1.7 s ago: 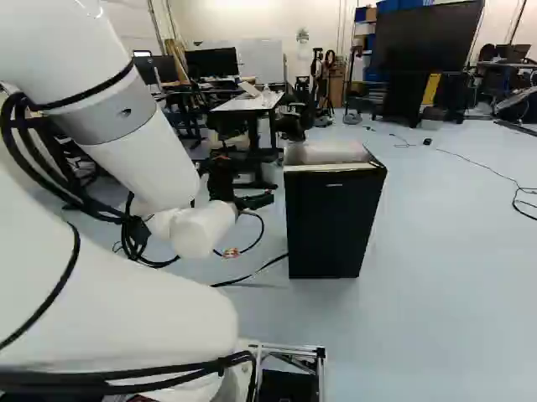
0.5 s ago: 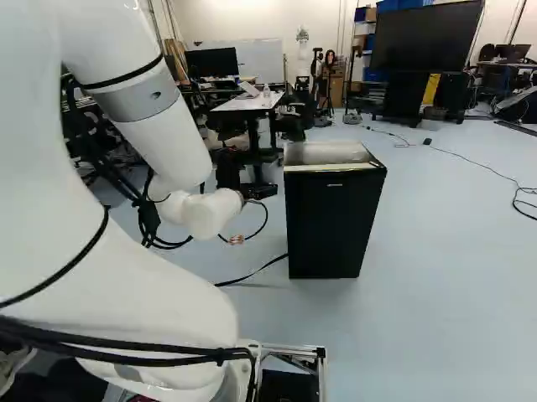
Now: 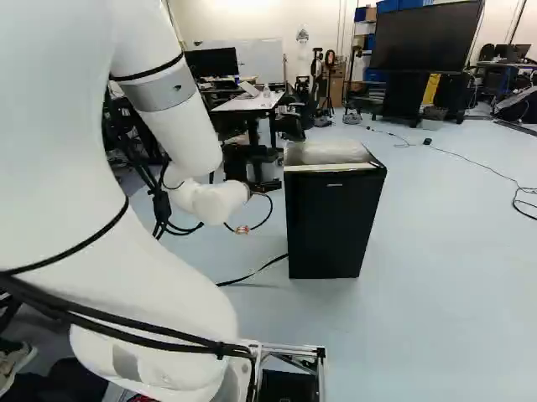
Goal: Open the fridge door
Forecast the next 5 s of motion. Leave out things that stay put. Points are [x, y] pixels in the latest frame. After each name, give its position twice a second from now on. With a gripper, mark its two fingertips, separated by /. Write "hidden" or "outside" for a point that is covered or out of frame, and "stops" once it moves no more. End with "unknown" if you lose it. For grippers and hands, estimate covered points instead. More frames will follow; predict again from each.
robot's right gripper: [242, 180]/[276, 181] [243, 176]/[276, 179] [239, 175]/[271, 178] [240, 176]/[270, 184] [246, 180]/[273, 191] [261, 178]/[285, 192] [275, 179]/[295, 196] [269, 180]/[288, 196] [271, 177]/[289, 194] [277, 177]/[293, 195] [278, 178]/[295, 196]

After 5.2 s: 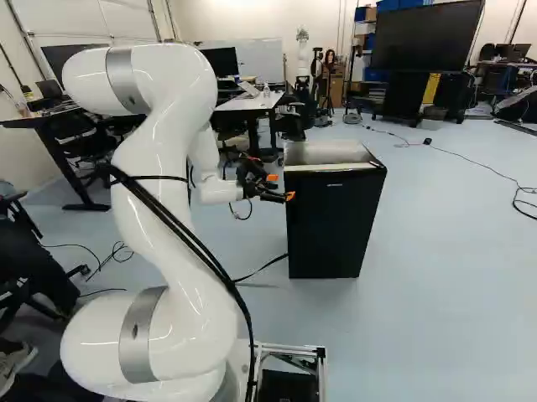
black mini fridge door: [331, 223] [331, 223] [331, 223] [331, 223] [331, 223] [332, 226] [336, 234] [343, 242] [348, 247] stops
robot's right gripper: [278, 179]/[295, 195] [278, 179]/[296, 194] [281, 180]/[298, 194] [283, 180]/[300, 196] [284, 180]/[300, 195] [294, 186]/[308, 204] [303, 201]/[314, 223] [312, 224]/[315, 252] [316, 238]/[315, 269] [319, 234]/[318, 265] [320, 223]/[319, 254]

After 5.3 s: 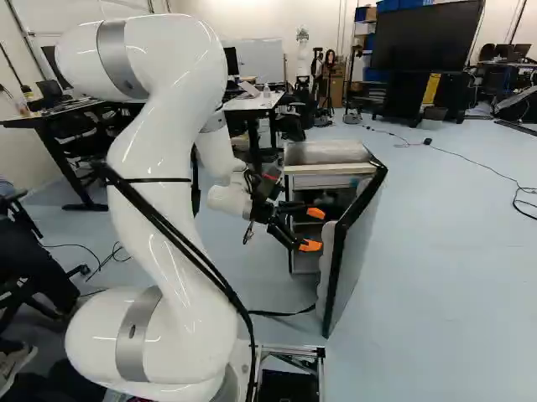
black mini fridge door: [350, 248] [352, 249] [356, 250] [367, 253] [380, 254] [386, 255] [382, 255] [378, 254] stops
robot's right gripper: [325, 218]/[322, 249] [338, 215]/[332, 246] [357, 217]/[348, 249] [377, 222]/[364, 255] [398, 228]/[381, 261] [404, 231]/[386, 264] [389, 222]/[382, 256] [370, 212]/[375, 244] [363, 210]/[372, 240] [360, 205]/[370, 235] [350, 197]/[366, 225]

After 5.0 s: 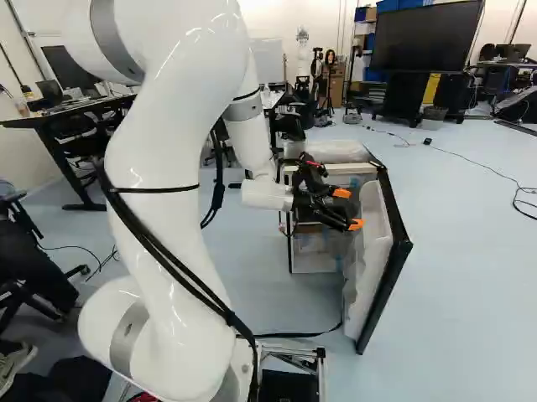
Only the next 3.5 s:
robot's right gripper: [350, 197]/[366, 225] [334, 186]/[356, 211] [309, 178]/[337, 197] [280, 176]/[312, 189] [257, 181]/[291, 188] [241, 187]/[277, 190] [233, 191]/[269, 192] [231, 192]/[268, 192]

